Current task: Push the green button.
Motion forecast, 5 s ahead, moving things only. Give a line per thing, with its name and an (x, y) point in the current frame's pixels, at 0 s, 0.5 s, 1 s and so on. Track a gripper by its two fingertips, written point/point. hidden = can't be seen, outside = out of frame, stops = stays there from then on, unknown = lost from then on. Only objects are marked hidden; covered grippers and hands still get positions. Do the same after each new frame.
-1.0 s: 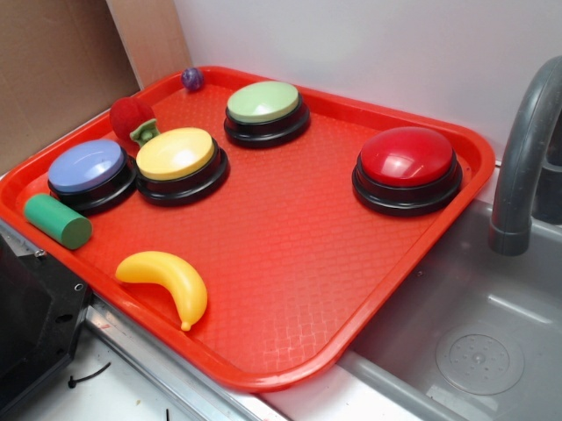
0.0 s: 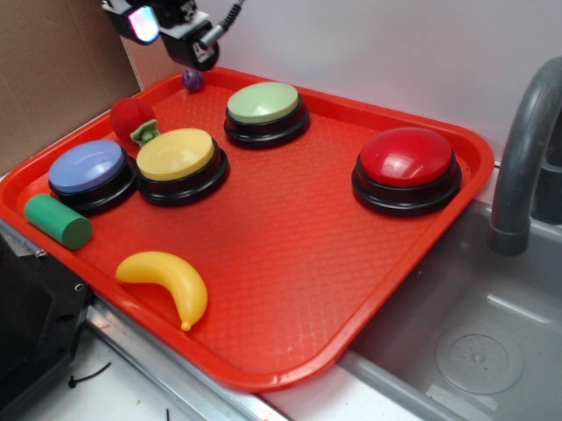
robot's right gripper: (157, 40)/(203, 58) (224, 84)/(263, 104) (228, 95)/(267, 114) (229, 106)/(267, 128) (222, 96)/(260, 117) (204, 53)/(242, 72) (205, 55)/(244, 72) (219, 69)/(254, 90) (222, 73)/(256, 93) (235, 95)/(268, 119) (212, 57)/(247, 79)

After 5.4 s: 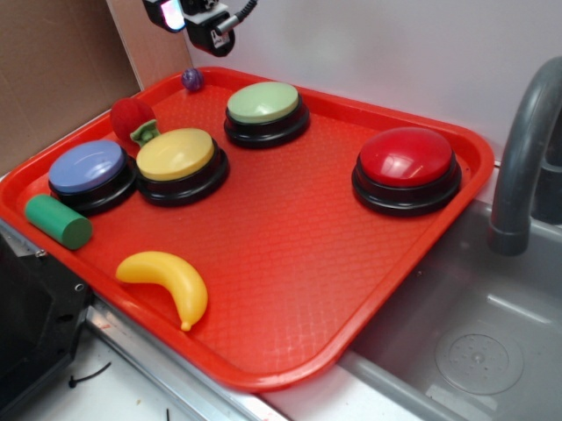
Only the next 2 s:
robot's right gripper: (188, 29)/(225, 46) (225, 87)/(260, 107) (234, 98)/(266, 122) (207, 47)/(244, 69) (177, 25)/(216, 43)

